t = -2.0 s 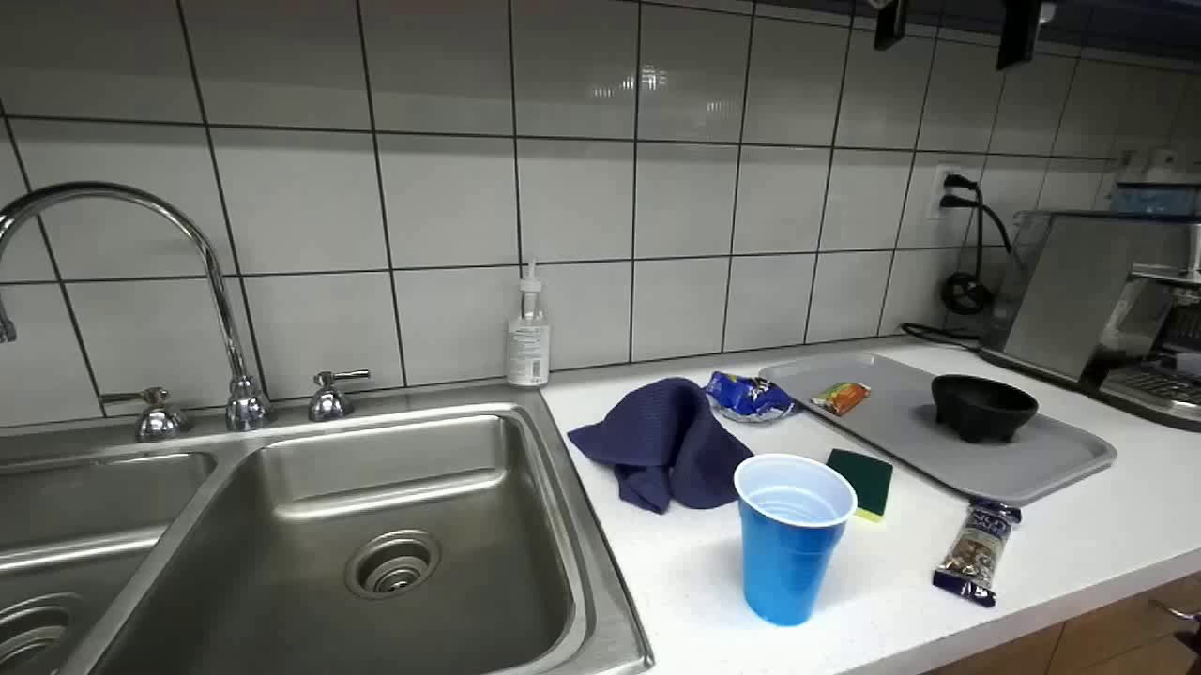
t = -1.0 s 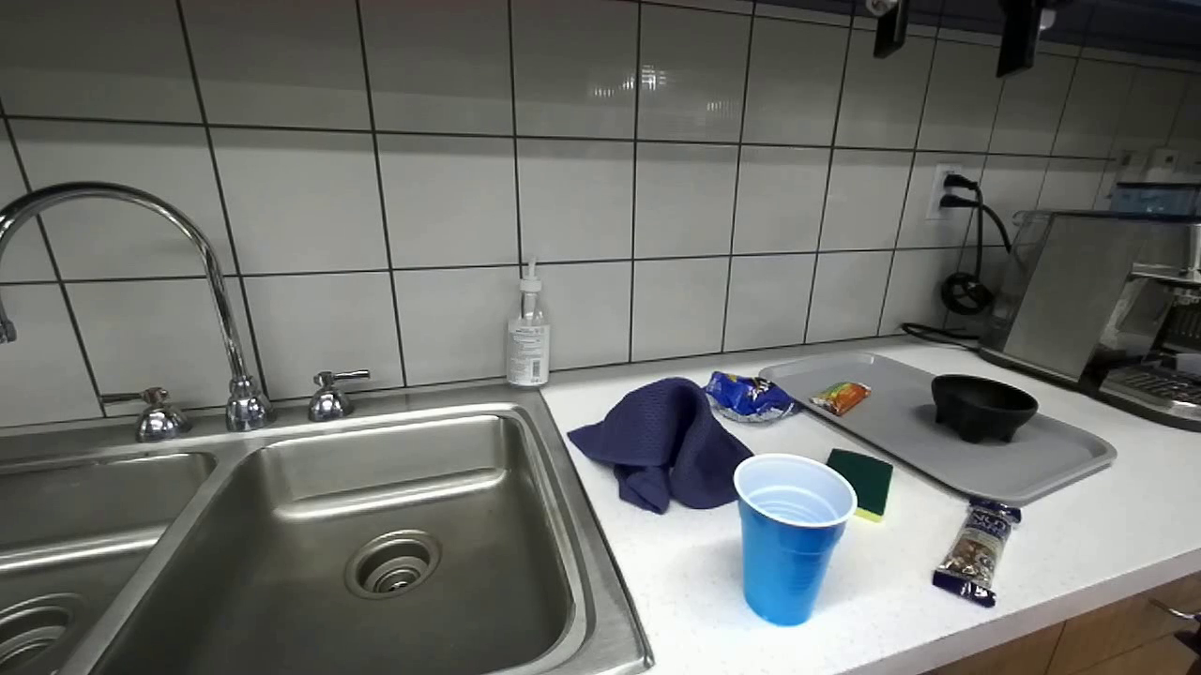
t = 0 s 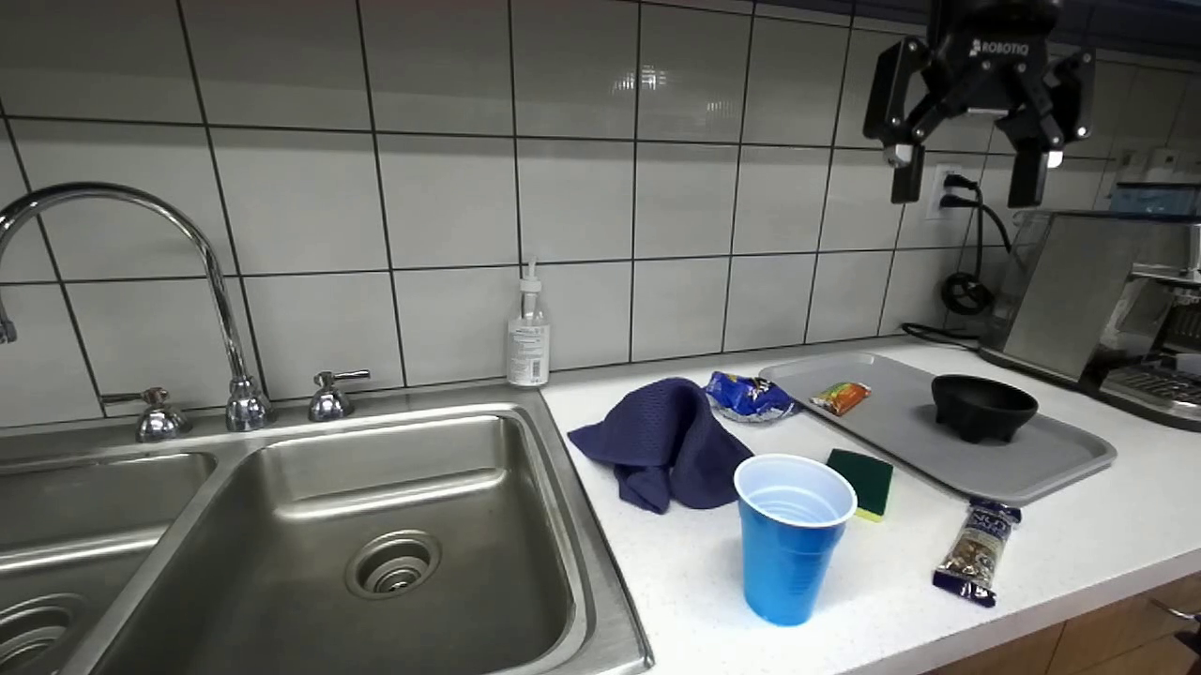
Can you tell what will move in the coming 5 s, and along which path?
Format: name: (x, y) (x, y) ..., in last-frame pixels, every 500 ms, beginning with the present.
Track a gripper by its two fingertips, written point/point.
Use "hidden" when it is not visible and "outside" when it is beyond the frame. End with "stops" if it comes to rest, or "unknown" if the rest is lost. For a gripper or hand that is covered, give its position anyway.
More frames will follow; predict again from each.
gripper: (1016, 207)/(912, 203) (1045, 254)/(946, 259) (1055, 301)/(961, 305) (1048, 326)/(959, 331) (1046, 325)/(957, 329) (1046, 324)/(957, 329) (1035, 336)/(949, 339) (1018, 366)/(938, 367) (977, 380)/(905, 380) (961, 389)/(893, 387) (973, 391)/(906, 390)

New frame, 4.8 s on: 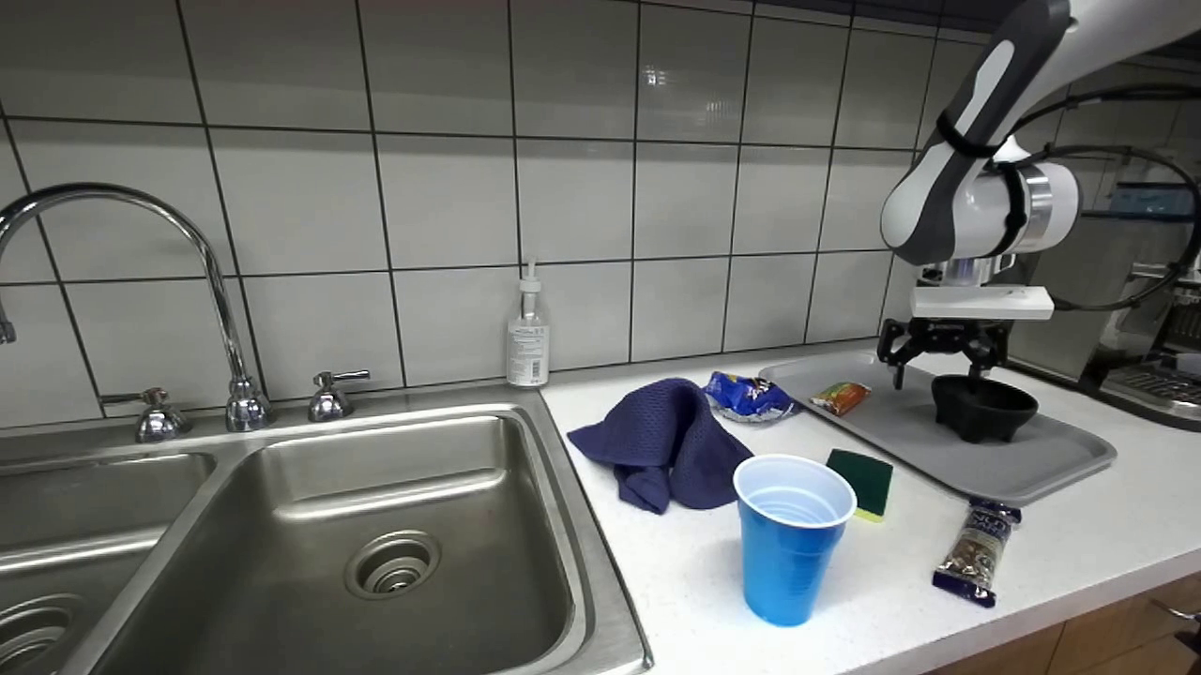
black bowl: (983, 407) (983, 407) (983, 407) (999, 407) (1012, 398) (1027, 388) (1070, 390) (1112, 400) (1154, 416) (1179, 430) (1189, 441)
gripper: (968, 391)/(901, 389) (976, 391)/(909, 390) (970, 395)/(922, 395) (953, 396)/(945, 396) (957, 395)/(951, 395) (976, 377)/(971, 377) (1014, 376)/(1007, 376) (1060, 383)/(1053, 383) (1099, 400)/(1092, 400) (1130, 415)/(1122, 415) (1134, 423)/(1126, 422)

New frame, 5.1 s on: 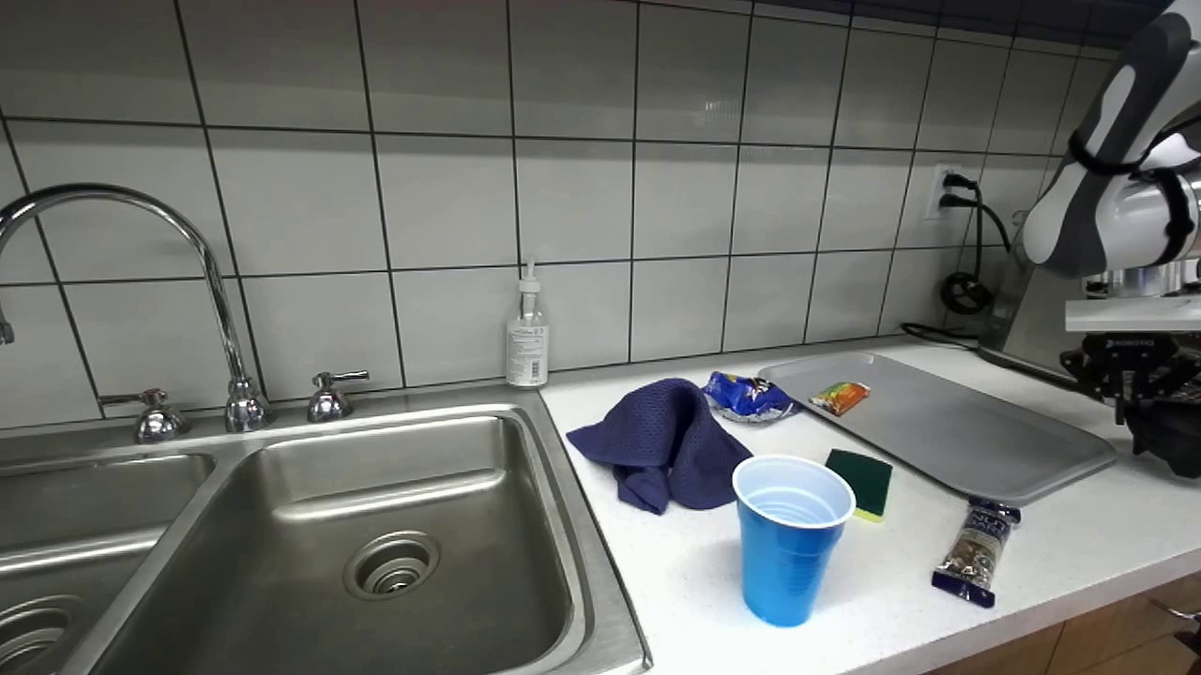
gripper: (1134, 423)/(1125, 422) (1156, 412)/(1095, 409) (1147, 387)/(1059, 384) (1082, 369)/(1002, 366) (1084, 373)/(1003, 370) (1075, 377)/(994, 371) (1030, 381)/(953, 371) (986, 389)/(915, 375) (953, 391)/(886, 376) (922, 390)/(859, 375) (896, 395)/(837, 381)

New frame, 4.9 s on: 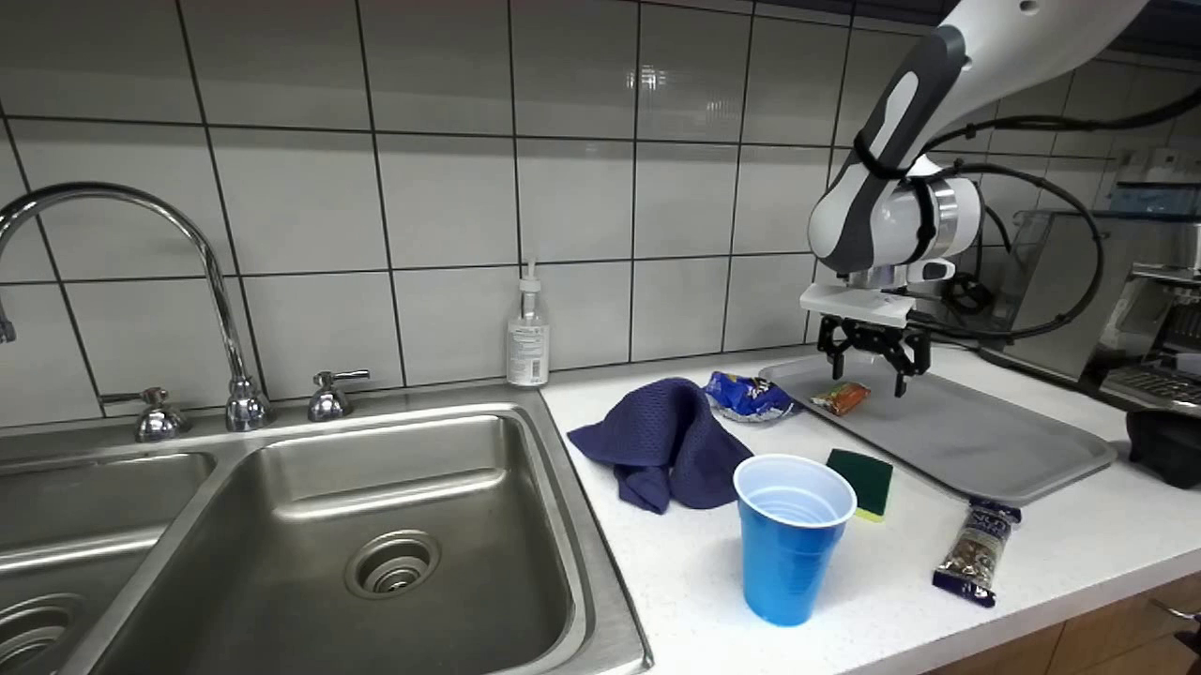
orange snack packet: (841, 398) (841, 398) (842, 399) (844, 399) (856, 399) (884, 387) (924, 388) (969, 396) (1023, 414) (1076, 444) (1107, 469)
gripper: (899, 394)/(840, 380) (884, 398)/(827, 384) (874, 402)/(827, 391) (861, 400)/(836, 393) (873, 398)/(848, 392) (902, 385)/(875, 380) (942, 387)/(913, 381) (989, 398)/(956, 391) (1048, 417)/(1010, 409) (1105, 447)/(1060, 437) (1141, 474)/(1093, 461)

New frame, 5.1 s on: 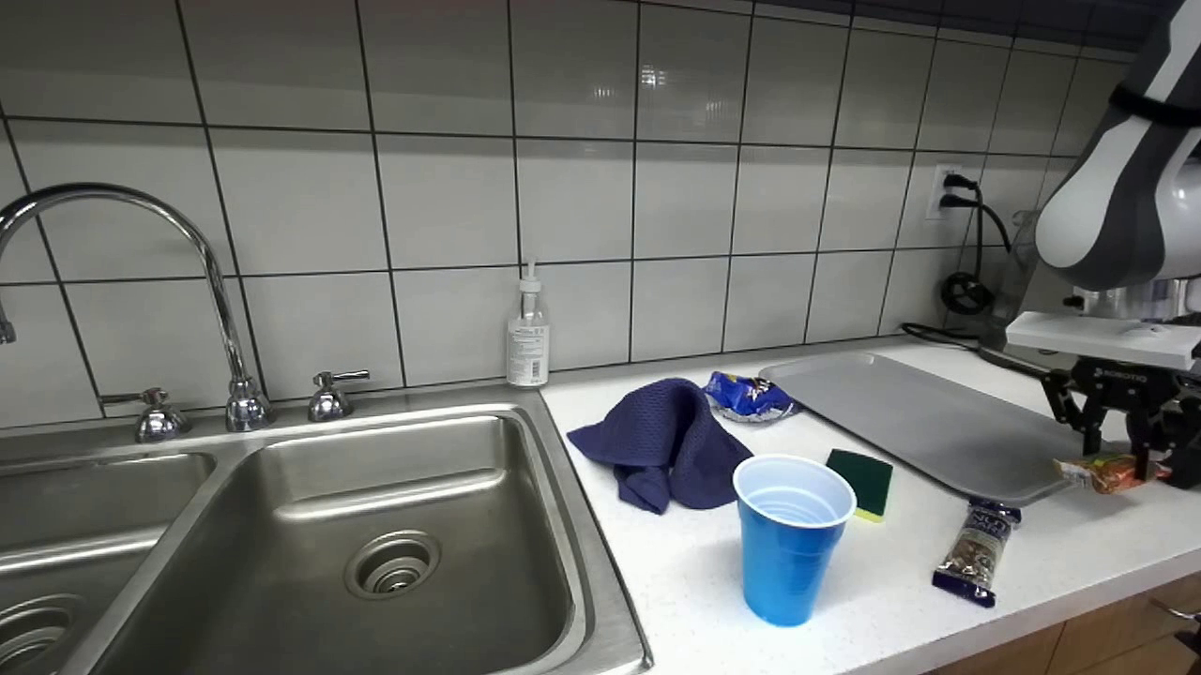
orange snack packet: (1111, 472) (1111, 480) (1107, 490) (1095, 501) stops
gripper: (1143, 476)/(1095, 463) (1143, 482)/(1096, 468) (1139, 496)/(1092, 481) (1139, 500)/(1082, 482) (1163, 495)/(1060, 464) (1163, 486)/(1060, 455) (1158, 479)/(1048, 450) (1155, 493)/(1036, 464) (1090, 485)/(978, 457) stops

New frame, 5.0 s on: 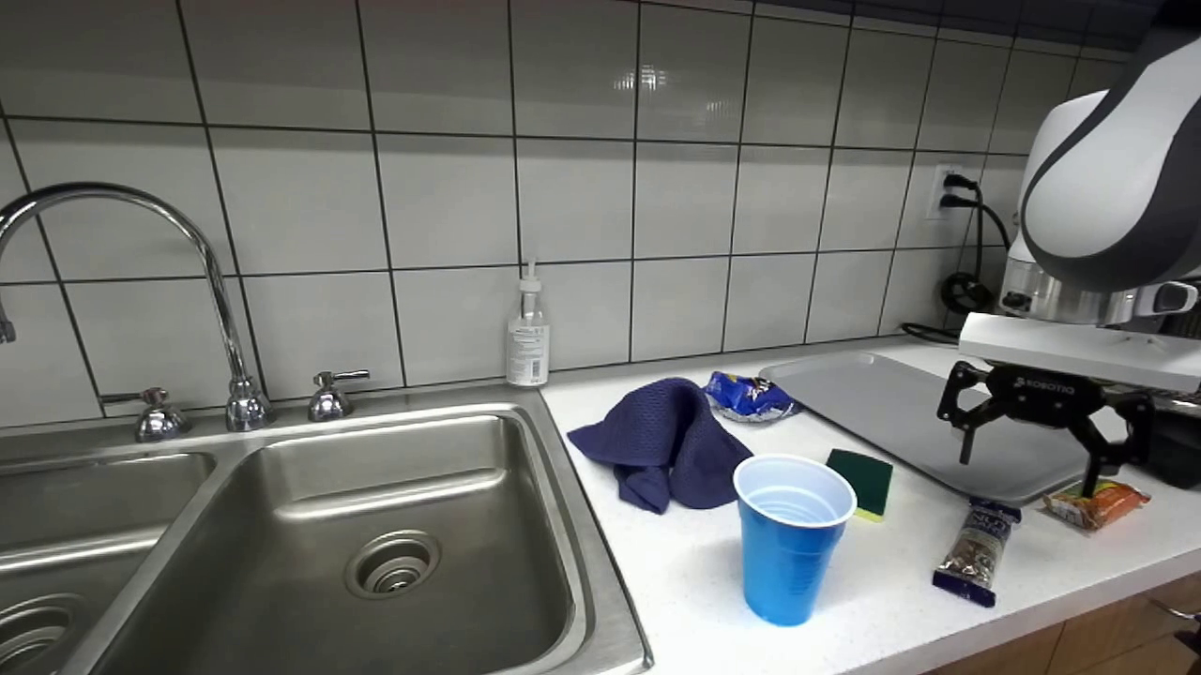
nut bar in dark blue wrapper: (976, 551) (976, 551) (976, 551) (976, 552) (979, 553) (982, 552) (983, 535) (987, 508) (995, 472) (1002, 437) (1006, 436)
gripper: (1081, 489)/(970, 462) (1067, 517)/(955, 491) (1058, 541)/(947, 513) (1043, 554)/(937, 525) (1004, 558)/(963, 545) (1000, 556)/(967, 545) (1002, 546)/(969, 535) (1001, 511)/(970, 500) (1012, 475)/(982, 464) (1019, 444)/(992, 434) (1023, 441)/(998, 432)

